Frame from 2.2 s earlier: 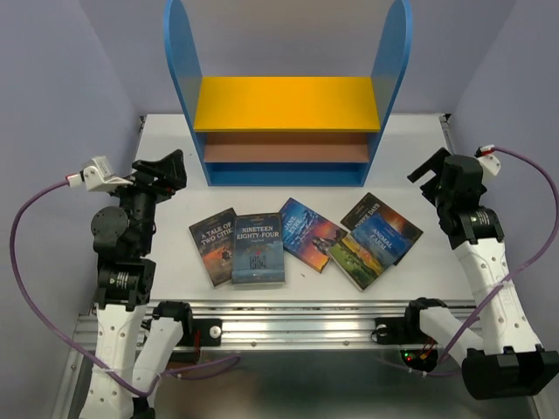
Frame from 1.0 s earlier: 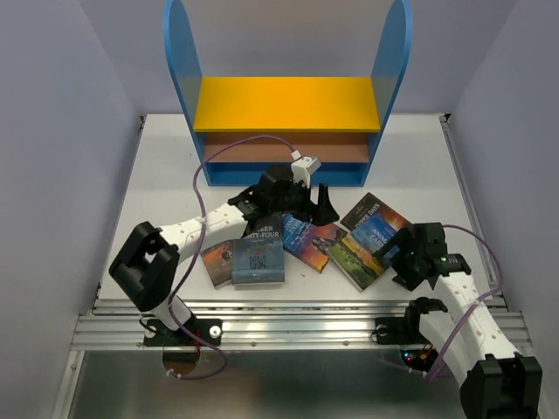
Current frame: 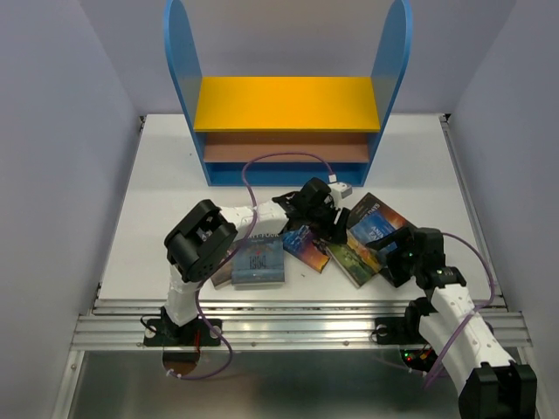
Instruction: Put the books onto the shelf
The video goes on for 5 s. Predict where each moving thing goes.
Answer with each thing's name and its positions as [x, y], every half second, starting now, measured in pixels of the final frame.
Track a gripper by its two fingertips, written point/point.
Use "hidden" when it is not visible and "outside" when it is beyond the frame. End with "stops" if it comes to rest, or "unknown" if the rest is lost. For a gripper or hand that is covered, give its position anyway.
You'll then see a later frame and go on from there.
Animal Farm book: [367, 247] [368, 245] [369, 244] [367, 241] [363, 226] [359, 205] [347, 197] [342, 195] [331, 185] [286, 135] [240, 86]
robot's left gripper: [333, 234]/[347, 243] [339, 242]/[341, 243] [338, 243]/[340, 244] [337, 240]/[339, 241] [325, 227]/[345, 237] [298, 192]/[319, 201] [308, 198]/[322, 209] [317, 195]/[326, 204] [324, 199]/[325, 200] [297, 161]/[300, 163] [235, 95]/[239, 96]
robot's right gripper: [368, 245]/[380, 270] [369, 245]/[379, 266] [372, 247]/[380, 260] [375, 255]/[375, 255] [374, 242]/[374, 242] [375, 216]/[375, 216] [367, 206]/[367, 206] [363, 206]/[363, 206] [361, 205]/[362, 205] [370, 187]/[390, 184] [374, 185]/[396, 185]

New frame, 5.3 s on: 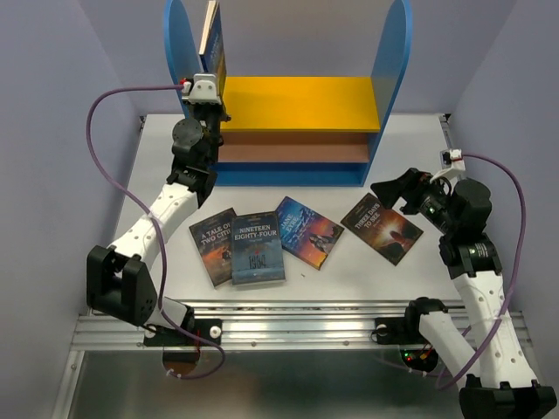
Animal Farm book: [213, 56] [213, 65] [206, 68] [203, 69] [200, 70] [197, 71] stops
robot's left gripper: [213, 80]/[217, 80] [212, 85]/[215, 85] [206, 89]/[209, 89] [204, 89]/[208, 89] [198, 95]/[209, 94] [188, 96]/[207, 93] [182, 104]/[217, 98] [255, 85]/[289, 95] [248, 101]/[279, 105] [228, 97]/[259, 102] [214, 96]/[246, 99]

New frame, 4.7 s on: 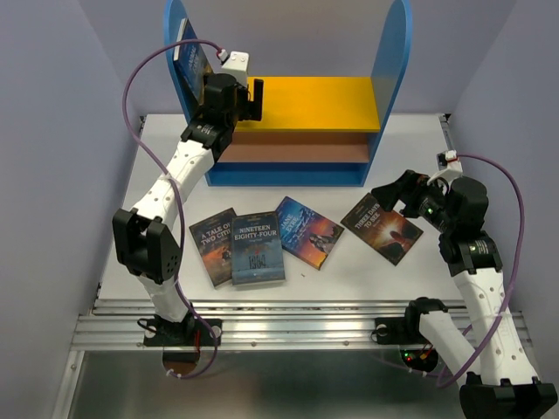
robot's left gripper: [224, 97]/[255, 101] [211, 95]/[243, 99] [223, 92]/[254, 95] [225, 88]/[255, 89] [212, 86]/[242, 83] [210, 86]/[240, 83] [209, 65]/[242, 61] [220, 64]/[257, 67] [242, 192]/[267, 190] [223, 242]/[246, 229] [226, 250]/[246, 237]
robot's right gripper: [372, 189]/[395, 192] [374, 188]/[397, 190] [374, 187]/[398, 190] [374, 187]/[398, 190] [375, 186]/[399, 190] [375, 186]/[399, 189] [375, 186]/[399, 189] [373, 188]/[397, 190] [349, 213]/[369, 213] [294, 241]/[313, 238] [274, 241]/[294, 243]

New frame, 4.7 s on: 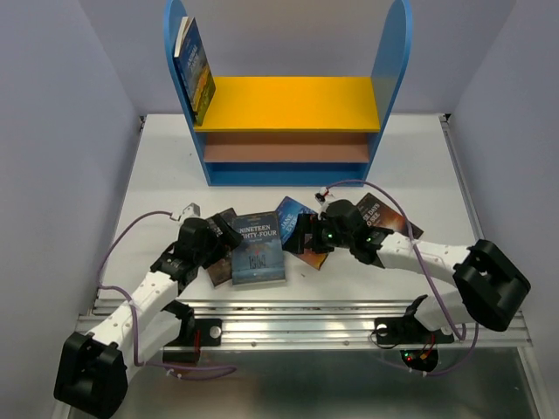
Nineteen Eighty-Four book: [258, 249] [257, 247] [256, 245] [255, 243] [255, 241] [269, 228] [286, 212] [291, 205] [290, 203] [283, 197] [268, 169]
robot's left gripper: [221, 252]/[242, 237] [228, 249]/[244, 238] [229, 247]/[239, 241] [230, 244]/[238, 240] [228, 245]/[245, 235] [227, 218]/[248, 209] [258, 197]/[270, 203] [263, 195]/[273, 205] [261, 197]/[273, 204] [270, 196]/[271, 197] [260, 180]/[262, 182]
robot's right gripper: [283, 245]/[304, 244] [267, 239]/[286, 242] [262, 233]/[276, 236] [259, 238]/[264, 238] [258, 239]/[262, 239] [282, 208]/[285, 207] [298, 207]/[302, 205] [299, 209]/[302, 207] [300, 202]/[303, 200] [295, 202]/[298, 200] [302, 181]/[329, 177]

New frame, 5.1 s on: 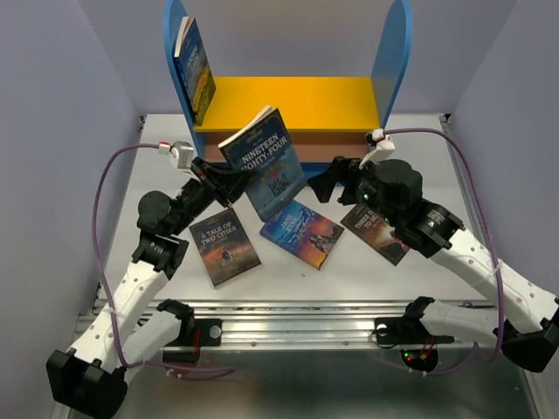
Nineteen Eighty-Four book: [265, 163] [255, 80] [239, 74] [218, 70] [206, 70] [200, 70] stops
robot's left gripper: [253, 166]/[256, 168] [242, 89]/[249, 91] [232, 78]/[239, 79] [211, 74]/[218, 74] [194, 73]/[200, 73] [193, 73]/[200, 72] [192, 75]/[198, 73] [191, 76]/[198, 75] [189, 78]/[198, 76] [186, 80]/[202, 76] [175, 78]/[197, 71]
robot's right gripper: [311, 177]/[339, 175] [335, 172]/[366, 174] [328, 175]/[360, 176] stops

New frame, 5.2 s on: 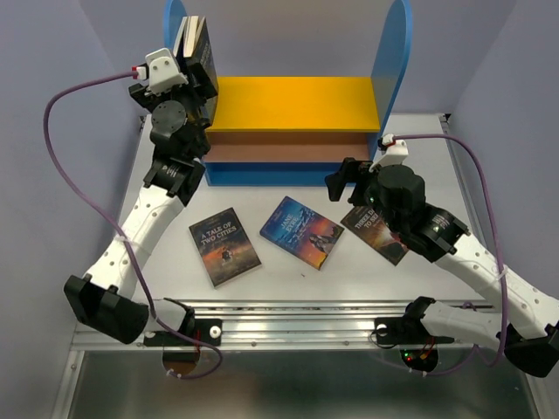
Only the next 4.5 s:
robot's left gripper: [157, 79]/[194, 64] [201, 51]/[243, 55] [251, 72]/[285, 76] [220, 67]/[253, 64] [215, 68]/[247, 65] [211, 81]/[242, 78] [214, 76]/[246, 73] [215, 53]/[249, 52] [219, 44]/[253, 49] [208, 138]/[234, 139]
robot's right gripper: [328, 176]/[359, 176] [327, 178]/[359, 178] [331, 179]/[363, 179] [330, 179]/[361, 180] [328, 180]/[359, 181] [328, 180]/[359, 181] [328, 180]/[359, 181] [327, 181]/[358, 182] [325, 182]/[356, 182] [312, 207]/[341, 201]

